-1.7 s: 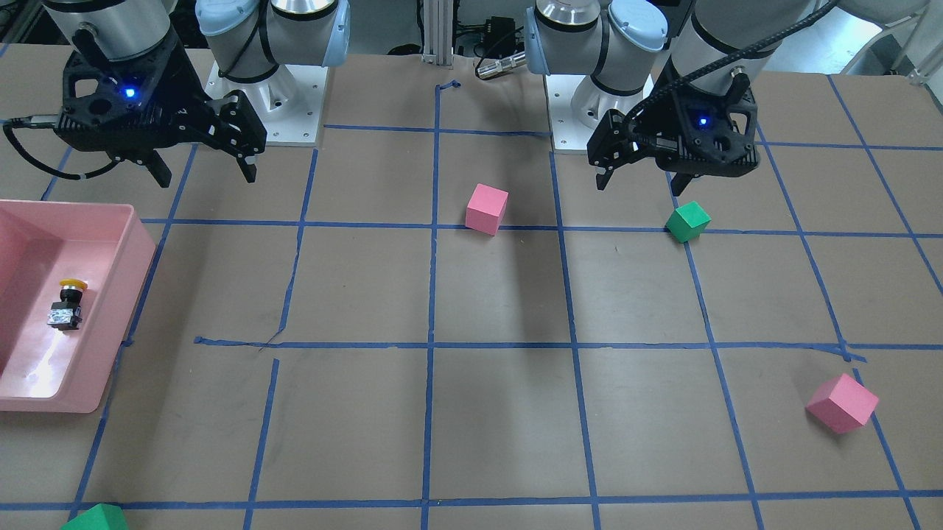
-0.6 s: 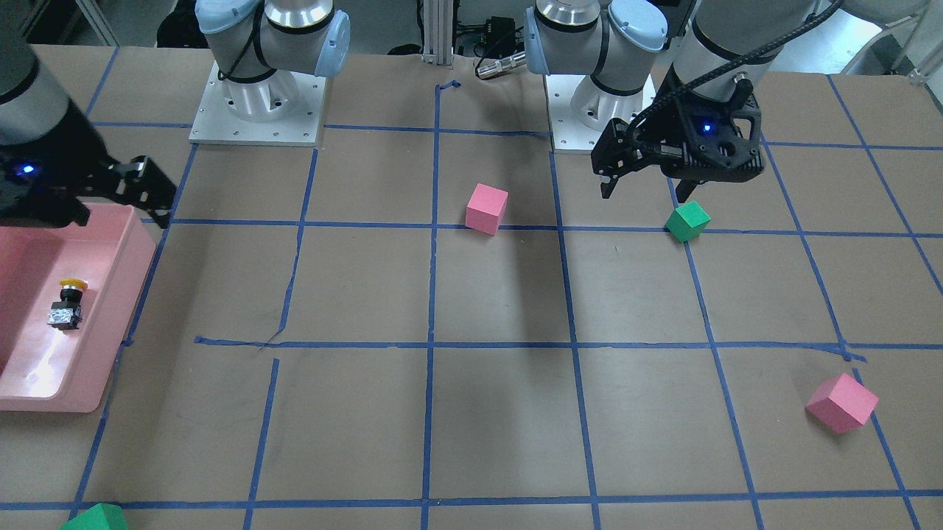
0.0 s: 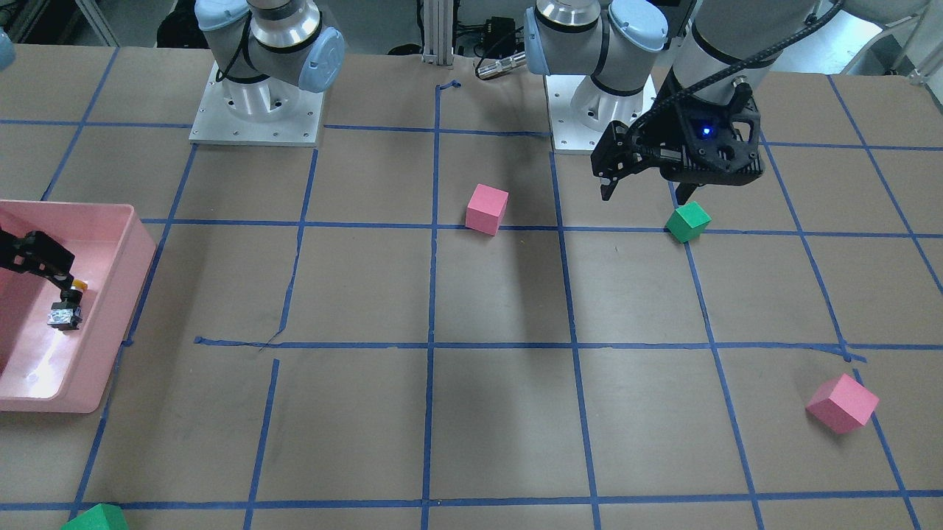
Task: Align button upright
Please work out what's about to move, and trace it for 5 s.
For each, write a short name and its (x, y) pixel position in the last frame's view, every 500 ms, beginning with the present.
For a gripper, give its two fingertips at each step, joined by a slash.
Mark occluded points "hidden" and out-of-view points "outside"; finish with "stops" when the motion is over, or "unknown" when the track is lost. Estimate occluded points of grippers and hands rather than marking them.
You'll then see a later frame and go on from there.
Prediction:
yellow-capped black push button: (66, 305) (66, 305) (66, 305) (66, 305) (66, 305) (66, 305) (66, 305) (66, 305) (65, 299) (126, 297) (216, 299)
robot's right gripper: (62, 300)/outside (73, 309)/(15, 305) (82, 314)/(26, 310) (91, 312)/(37, 308) (98, 312)/(45, 309) (97, 316)/(43, 312) (97, 318)/(43, 314) (94, 318)/(55, 316) (80, 312)/(55, 311) (60, 292)/(31, 291) (202, 304)/(170, 304)

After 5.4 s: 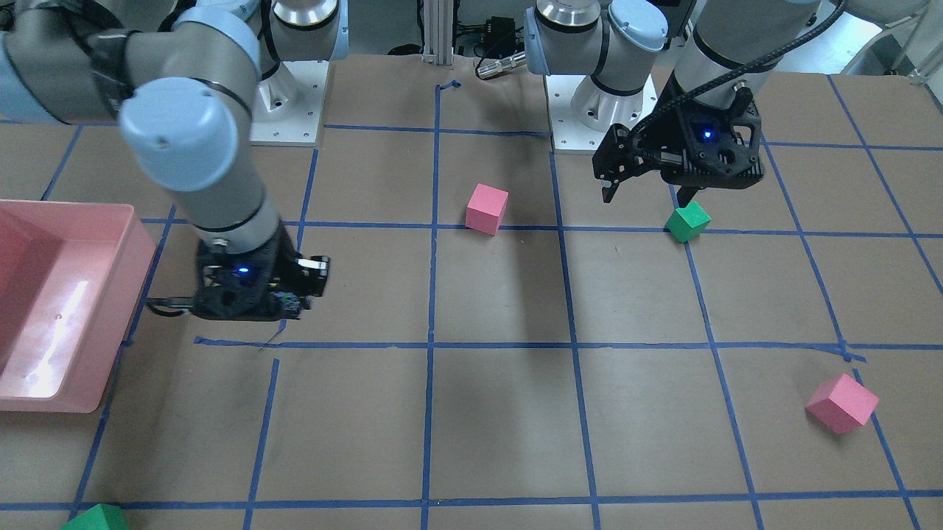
yellow-capped black push button: (292, 300) hidden hidden hidden hidden hidden (446, 314) stops
robot's left gripper: (676, 201)/(608, 198) (676, 198)/(608, 195) (672, 201)/(606, 198) (671, 203)/(605, 199) (670, 203)/(604, 199) (670, 203)/(604, 199) (670, 203)/(604, 199) (677, 202)/(611, 200) (709, 212)/(646, 215) (659, 254)/(595, 253) (569, 274)/(507, 272)
robot's right gripper: (387, 304)/(359, 305) (458, 327)/(433, 331) (453, 326)/(430, 331) (459, 321)/(436, 327) (459, 318)/(436, 324) (467, 294)/(415, 310) (367, 240)/(302, 260) (251, 189)/(175, 208) (252, 171)/(173, 183) (280, 167)/(202, 171) (279, 176)/(201, 177)

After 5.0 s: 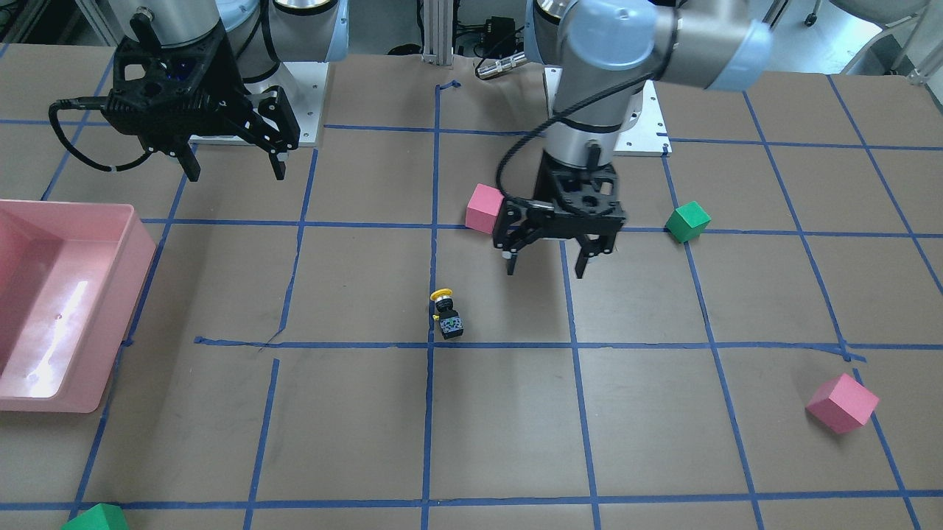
yellow-capped black push button: (446, 314) (446, 314) (446, 314) (446, 314) (446, 314) (446, 314) (438, 306) (430, 298) (432, 293) stops
robot's left gripper: (569, 274)/(507, 272) (503, 275)/(447, 277) (484, 298)/(432, 302) (476, 305)/(427, 309) (459, 308)/(432, 310) (451, 309)/(433, 312) (457, 307)/(440, 314) (433, 295)/(423, 308) (427, 282)/(421, 298) stops

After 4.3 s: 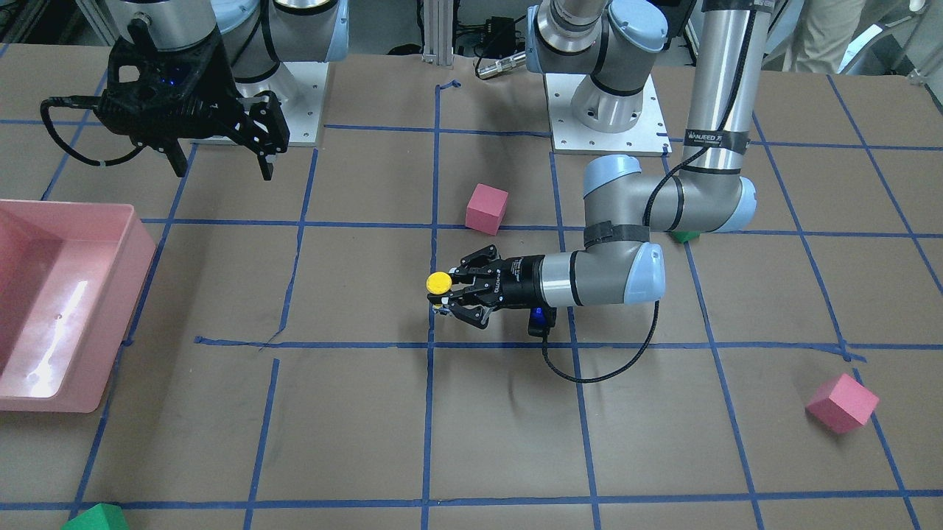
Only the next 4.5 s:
robot's left gripper: (435, 281)/(430, 297) (435, 280)/(431, 297) (431, 282)/(427, 299) (432, 282)/(428, 300) (446, 269)/(436, 313) (457, 271)/(445, 318) (509, 287)/(492, 333) (617, 312)/(579, 344) (706, 287)/(646, 301) (702, 224)/(635, 231)
robot's right gripper: (266, 176)/(188, 173) (266, 176)/(188, 173) (267, 176)/(188, 173) (267, 175)/(188, 172) (267, 175)/(188, 172) (267, 175)/(188, 172) (267, 175)/(188, 172) (267, 176)/(189, 173) (261, 181)/(181, 179) (260, 194)/(178, 191)

